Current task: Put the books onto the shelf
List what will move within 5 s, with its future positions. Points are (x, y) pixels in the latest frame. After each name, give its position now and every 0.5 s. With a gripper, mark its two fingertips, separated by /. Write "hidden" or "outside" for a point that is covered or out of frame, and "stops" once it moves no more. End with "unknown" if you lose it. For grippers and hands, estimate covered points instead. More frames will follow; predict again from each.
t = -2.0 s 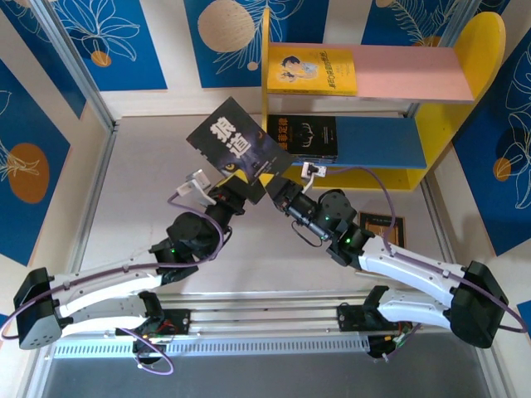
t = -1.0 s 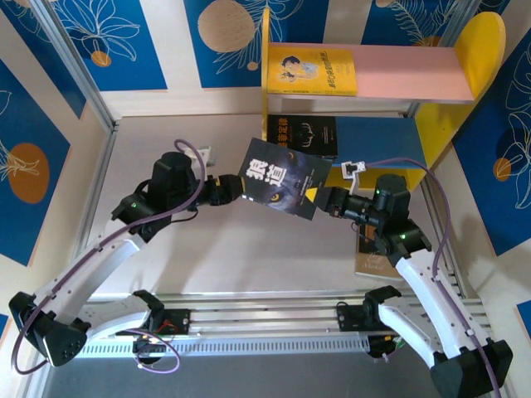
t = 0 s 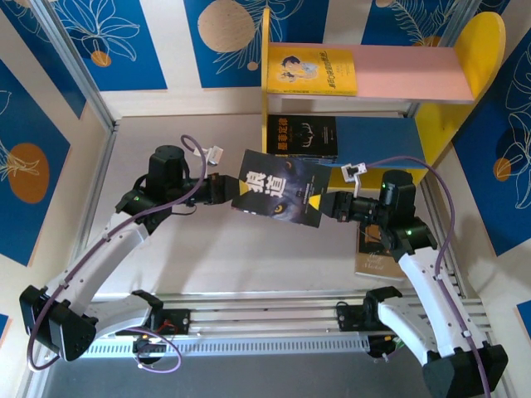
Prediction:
dark book with wolf cover: (281, 188) (281, 186) (277, 173) (281, 170) (291, 152) (306, 122) (320, 93) (331, 62) (324, 54) (314, 56) (314, 66)
robot's left gripper: (245, 189)/(247, 188) (246, 187)/(247, 187) (243, 179)/(244, 179) (248, 178)/(249, 178) (250, 177)/(252, 176) (239, 180)/(243, 180) (230, 185)/(237, 185) (225, 187)/(232, 188) stops
robot's right gripper: (311, 200)/(312, 200) (312, 197)/(316, 198) (310, 199)/(316, 205) (309, 194)/(312, 197) (319, 182)/(320, 183) (331, 172)/(332, 171) (352, 127)/(354, 127) (372, 78)/(373, 79) (356, 73)/(357, 74) (347, 76)/(348, 77) (343, 77)/(350, 80)

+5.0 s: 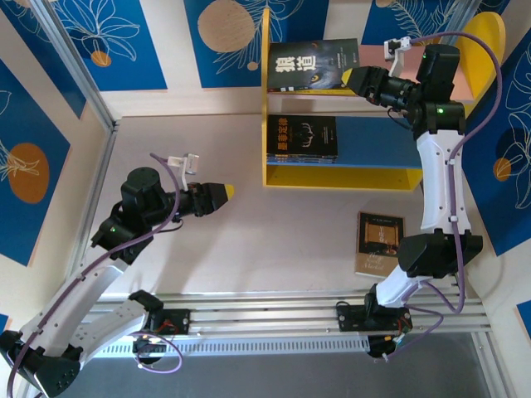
robot's right gripper: (343, 77)/(350, 80) (353, 75)/(362, 80) (355, 73)/(367, 79) (345, 76)/(360, 81) (343, 79)/(360, 84) (339, 81)/(356, 85) (340, 81)/(357, 85) (342, 76)/(358, 81) (341, 76)/(357, 80) (340, 72)/(356, 76) (339, 67)/(354, 72)

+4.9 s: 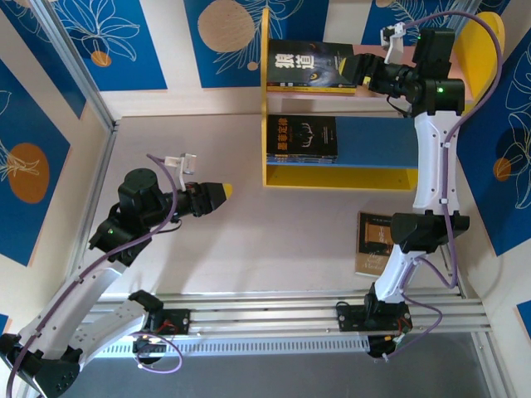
brown book with scroll cover: (382, 245) (382, 245) (382, 245) (382, 245) (382, 245) (379, 244) (353, 237) (317, 231) (310, 231) (300, 229) (288, 226)
robot's left gripper: (223, 187)/(231, 187) (223, 186)/(230, 187) (217, 190)/(227, 189) (213, 216)/(225, 214) (213, 218)/(225, 216) (213, 218)/(225, 216) (213, 218)/(225, 216) (212, 220)/(224, 218) (214, 223)/(226, 220) (220, 222)/(231, 219) (220, 225)/(232, 221)
robot's right gripper: (339, 67)/(355, 72) (339, 67)/(355, 72) (367, 71)/(389, 77) (353, 184)/(377, 192) (353, 221)/(376, 233) (343, 224)/(365, 235) (318, 221)/(339, 230) (263, 210)/(282, 218) (286, 203)/(307, 210) (319, 222)/(340, 232) (299, 230)/(320, 237)

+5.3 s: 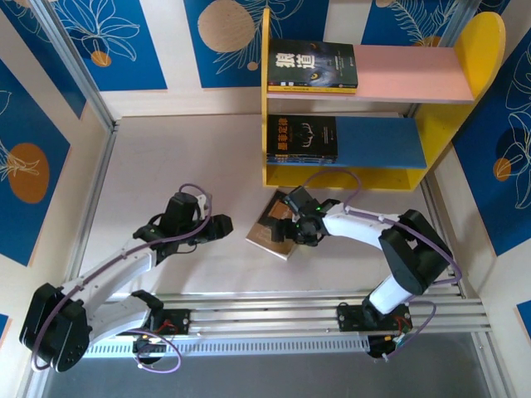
brown book with scroll cover: (280, 225) (279, 224) (268, 228) (252, 236) (247, 238) (237, 240) (235, 239) (236, 236) (236, 231) (229, 217) (222, 203)
robot's left gripper: (220, 229)/(232, 225) (221, 230)/(233, 226) (221, 230)/(234, 227) (221, 230)/(234, 227) (215, 236)/(228, 233) (211, 241)/(224, 237) (211, 244)/(224, 240) (217, 236)/(228, 231) (225, 234)/(233, 230) (226, 234)/(229, 232) (221, 226)/(224, 225)
robot's right gripper: (278, 237)/(300, 240) (288, 230)/(310, 234) (281, 233)/(301, 234) (262, 245)/(277, 242) (263, 241)/(270, 240) (257, 236)/(261, 236) (255, 236)/(258, 235) (253, 236)/(256, 235) (254, 235)/(259, 235) (254, 235)/(262, 234) (271, 231)/(284, 232)

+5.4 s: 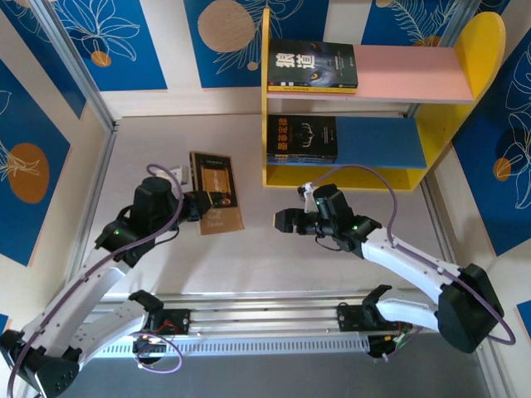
brown book with scroll cover: (217, 192) (223, 174) (230, 155) (236, 137) (237, 137) (253, 141) (277, 147) (283, 159) (279, 172) (273, 182) (271, 185)
robot's left gripper: (206, 197)/(209, 196) (187, 140)/(191, 139) (215, 148)/(218, 147) (228, 149)/(230, 149) (227, 150)/(230, 150) (214, 163)/(226, 161) (185, 172)/(205, 169) (226, 190)/(238, 193) (234, 189)/(244, 192) (234, 184)/(241, 187) (234, 184)/(236, 184)
robot's right gripper: (275, 219)/(289, 219) (272, 194)/(285, 194) (250, 181)/(259, 181) (245, 176)/(253, 176) (250, 171)/(251, 171) (266, 174)/(267, 173) (298, 181)/(300, 180) (308, 187)/(311, 186) (301, 201)/(303, 199) (298, 208)/(300, 207) (297, 208)/(299, 207)

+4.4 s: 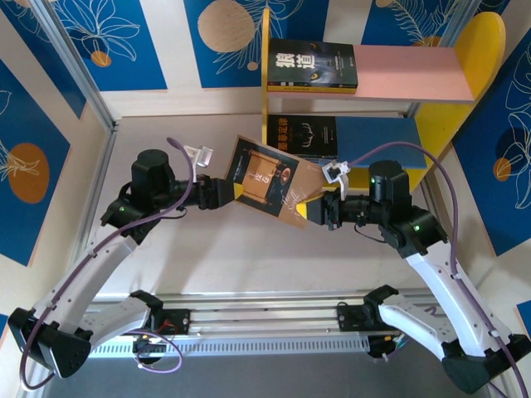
brown book with scroll cover: (274, 182) (271, 185) (268, 183) (262, 171) (263, 167) (266, 157) (296, 114) (327, 39) (326, 32) (320, 41) (317, 46)
robot's left gripper: (234, 185)/(242, 188) (233, 183)/(237, 184) (229, 184)/(230, 184) (225, 176)/(226, 176) (227, 174)/(228, 175) (224, 170)/(227, 172) (219, 173)/(224, 176) (215, 181)/(221, 184) stops
robot's right gripper: (298, 206)/(300, 204) (297, 209)/(299, 207) (295, 203)/(298, 201) (297, 193)/(306, 194) (293, 186)/(297, 187) (295, 180)/(296, 180) (337, 133)/(338, 133) (367, 61)/(368, 61) (364, 52)/(365, 53) (357, 56)/(358, 58) (353, 60)/(353, 61)

